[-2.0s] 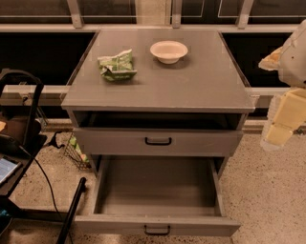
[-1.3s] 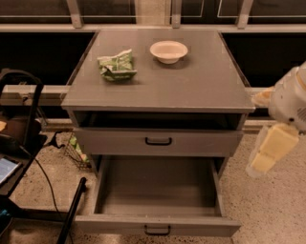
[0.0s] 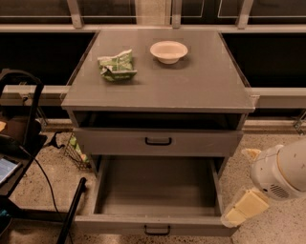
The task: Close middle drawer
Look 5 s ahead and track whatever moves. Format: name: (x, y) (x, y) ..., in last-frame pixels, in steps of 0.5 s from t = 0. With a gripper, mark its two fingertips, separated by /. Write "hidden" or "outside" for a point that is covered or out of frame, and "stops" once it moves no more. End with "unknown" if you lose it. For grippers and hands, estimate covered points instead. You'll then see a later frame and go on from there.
grey drawer with black handle: (157, 195) (157, 195) (157, 195) (157, 195) (157, 195) (157, 195) (157, 195) (157, 195) (157, 195) (157, 192) (157, 182)
robot gripper: (226, 223)/(243, 152) (219, 234)/(241, 172) (207, 241)/(236, 188) (204, 242)/(237, 193) (201, 242)/(237, 197) (206, 242)/(228, 219) (207, 242)/(215, 241) outside outside (188, 240)/(187, 235) (182, 227)/(181, 222)

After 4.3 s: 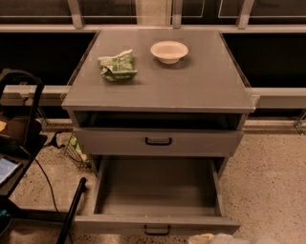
grey drawer with black handle: (157, 195) (157, 185) (157, 175) (157, 174) (157, 174) (157, 174) (157, 173) (157, 169) (157, 165) (157, 162) (157, 161)
robot gripper: (190, 242)/(189, 239) (184, 231)/(183, 227) (177, 219)/(177, 214) (178, 219)/(177, 214) (179, 214)/(178, 210) (179, 209)/(178, 204) (178, 203)/(177, 199) (178, 197)/(178, 193) (177, 190)/(177, 186) (176, 184)/(176, 180) (176, 188)/(176, 184)

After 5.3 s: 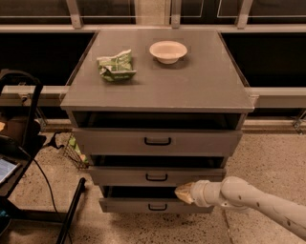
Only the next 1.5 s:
robot gripper: (176, 193)/(176, 190) (176, 201)/(176, 197) stops

